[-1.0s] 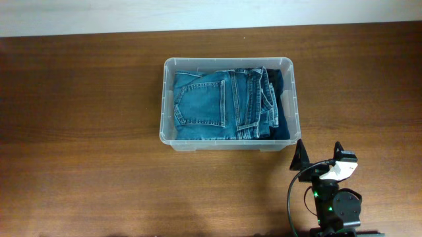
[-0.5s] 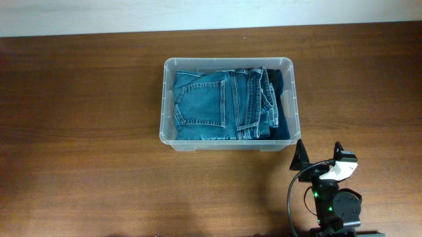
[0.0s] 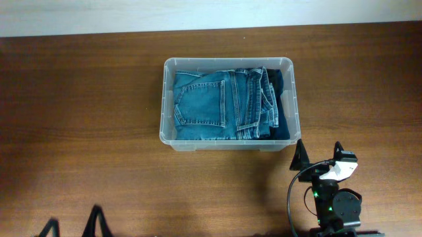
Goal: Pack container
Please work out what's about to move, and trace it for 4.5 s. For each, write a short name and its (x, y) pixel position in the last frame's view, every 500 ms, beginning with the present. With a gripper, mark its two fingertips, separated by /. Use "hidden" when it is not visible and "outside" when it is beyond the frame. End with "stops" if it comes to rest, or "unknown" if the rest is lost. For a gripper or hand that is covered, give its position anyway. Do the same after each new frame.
left gripper: (53, 219)/(97, 205) (66, 196)/(108, 184) (78, 172)/(119, 164) (90, 149)/(130, 144) (96, 151)/(137, 149) stops

